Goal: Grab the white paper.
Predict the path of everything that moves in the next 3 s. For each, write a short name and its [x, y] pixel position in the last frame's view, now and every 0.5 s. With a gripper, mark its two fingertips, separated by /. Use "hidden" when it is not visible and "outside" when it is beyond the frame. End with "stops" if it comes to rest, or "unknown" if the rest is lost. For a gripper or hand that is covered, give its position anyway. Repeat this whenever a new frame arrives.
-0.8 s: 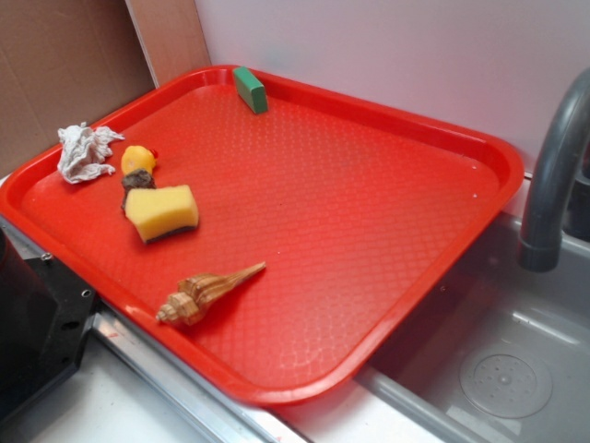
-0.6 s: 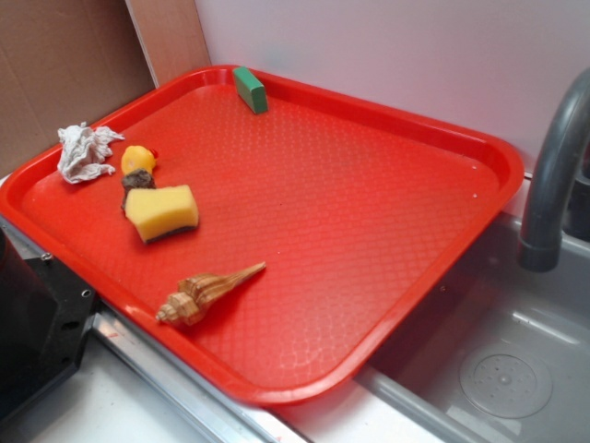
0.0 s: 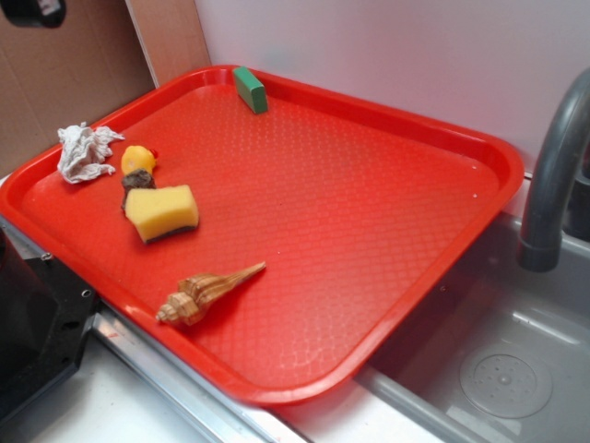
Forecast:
crumpled white paper: [87, 153] [87, 153] [87, 153] [96, 151] [98, 147] [107, 62] [112, 11]
robot's right gripper: outside/[57, 25] outside/[67, 29] [28, 141]/[90, 117] [84, 170]/[137, 151] [91, 153]/[117, 145] [99, 60]/[123, 58] outside

